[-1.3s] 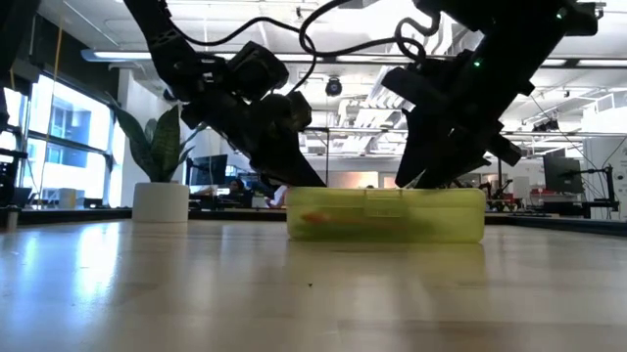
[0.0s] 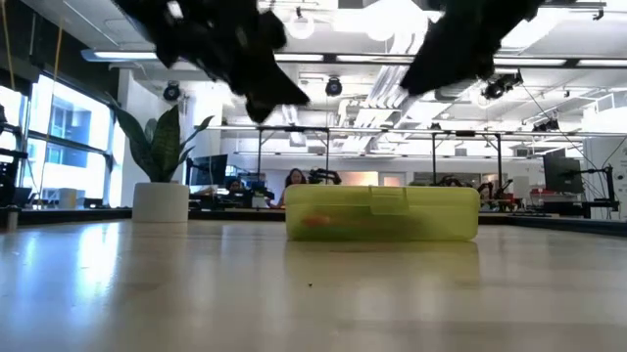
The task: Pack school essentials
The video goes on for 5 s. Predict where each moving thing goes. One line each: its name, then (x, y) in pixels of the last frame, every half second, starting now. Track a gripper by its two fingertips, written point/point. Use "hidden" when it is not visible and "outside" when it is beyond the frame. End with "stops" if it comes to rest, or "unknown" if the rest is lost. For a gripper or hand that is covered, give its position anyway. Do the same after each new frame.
robot's left gripper: (308, 93)/(308, 92) (270, 22)/(270, 22) (219, 36)/(219, 36) (188, 29)/(187, 29) (182, 85)/(182, 85) (177, 80)/(177, 79) (167, 61)/(167, 61) (169, 90)/(169, 90) stops
robot's right gripper: (402, 94)/(410, 101) (421, 56)/(423, 62) (450, 70)/(447, 77) (472, 52)/(470, 59) (474, 100)/(470, 108) (473, 103)/(472, 106) (489, 101)/(487, 107) (495, 112)/(490, 118) (499, 126)/(495, 132) stops

